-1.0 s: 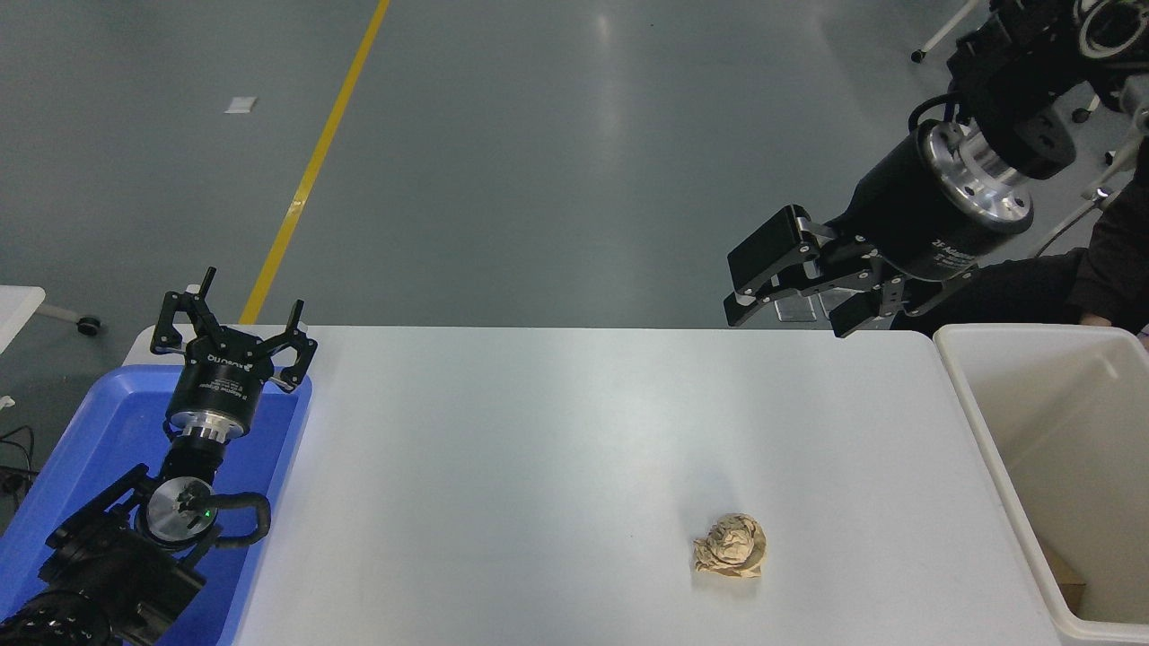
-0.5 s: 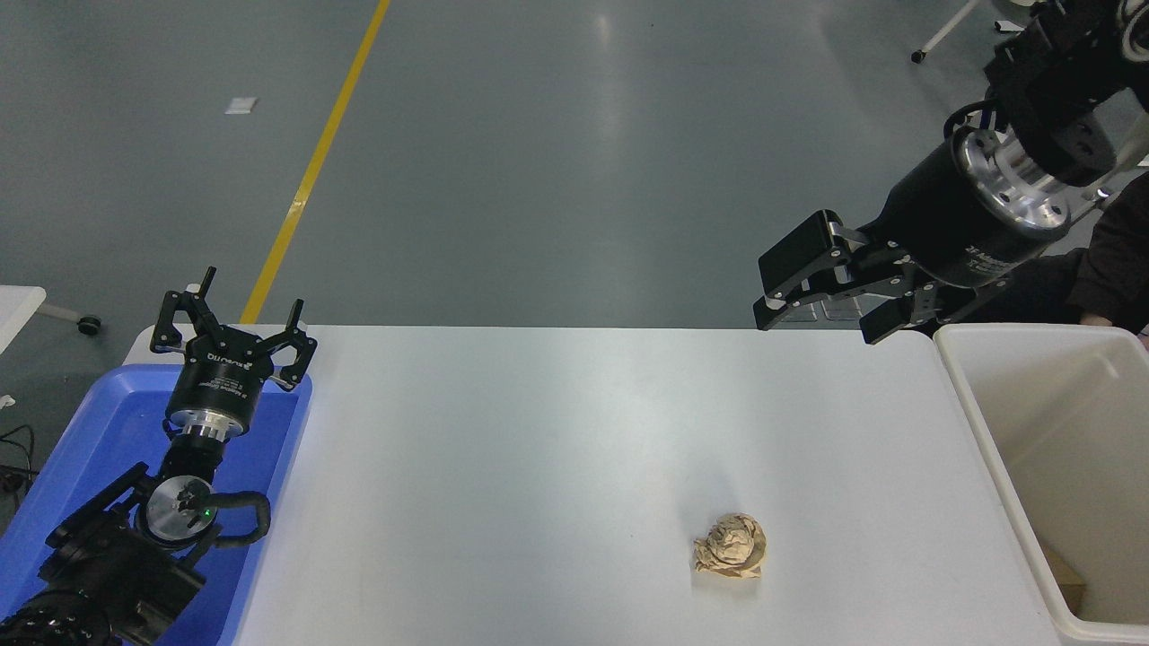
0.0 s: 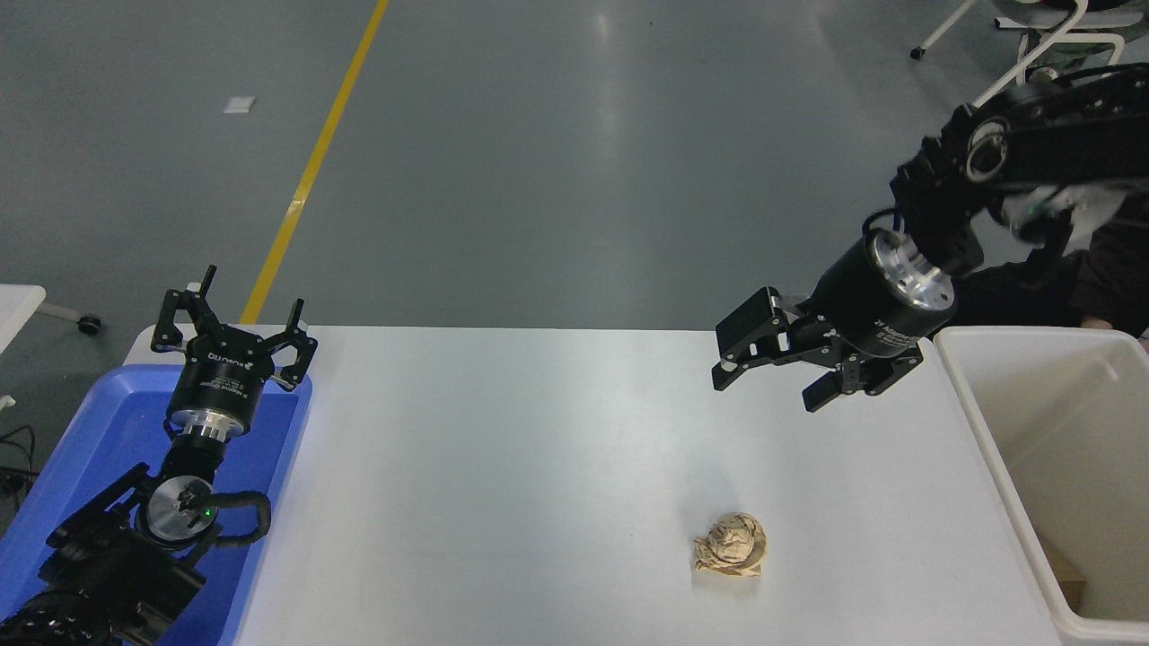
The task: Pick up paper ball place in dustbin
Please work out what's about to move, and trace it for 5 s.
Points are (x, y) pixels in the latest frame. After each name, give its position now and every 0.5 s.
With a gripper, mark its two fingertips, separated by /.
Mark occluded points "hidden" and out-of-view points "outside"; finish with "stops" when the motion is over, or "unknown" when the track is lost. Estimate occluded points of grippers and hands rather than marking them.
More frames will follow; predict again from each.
crumpled brown paper ball: (731, 545) (731, 545) (731, 545) (731, 545) (755, 520) (828, 423) (937, 321) (1099, 300) hidden (1084, 307) (1083, 419)
robot's right gripper: (728, 376)/(813, 395) (693, 471)/(765, 485) (712, 522)/(780, 529) (727, 543)/(736, 544) (751, 515)/(751, 515) (827, 413)/(827, 413) (927, 285)/(927, 285) (1125, 271)/(1125, 271) outside (1116, 272)/(1116, 272) (1108, 432)/(1108, 432)

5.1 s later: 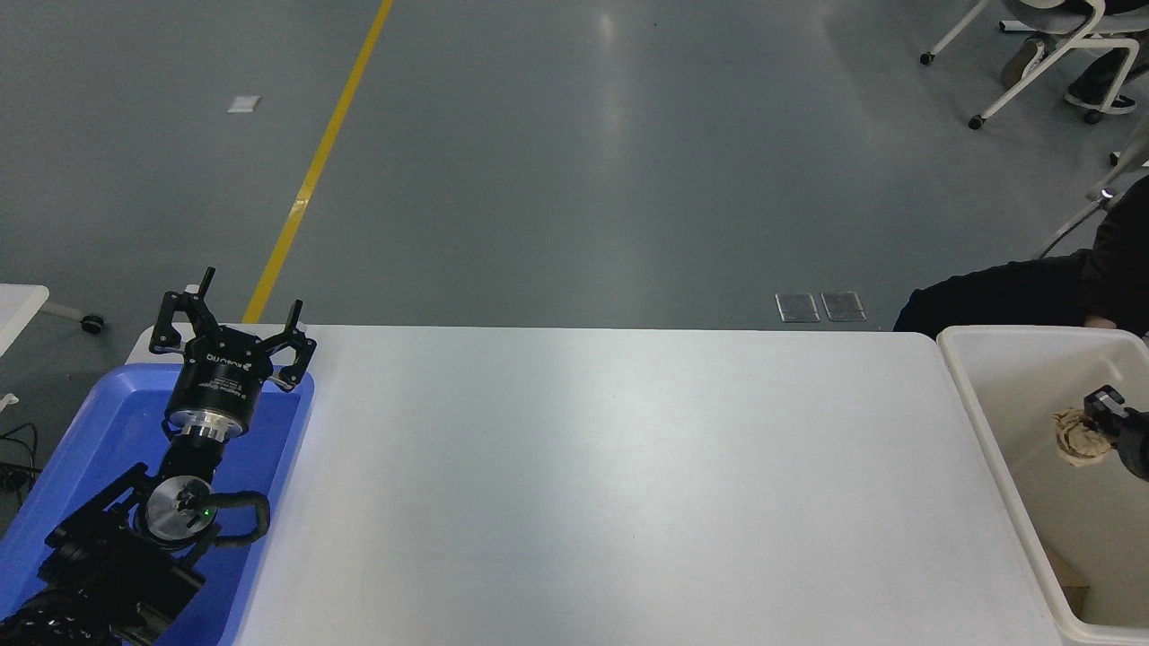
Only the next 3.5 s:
robot's right gripper: (1108, 430)/(1108, 430) (1115, 424)/(1115, 424) (1119, 423)/(1119, 423) (1095, 395)/outside (1057, 365)/(1121, 417) (853, 317)/(927, 345) (629, 347)/(722, 348) unknown

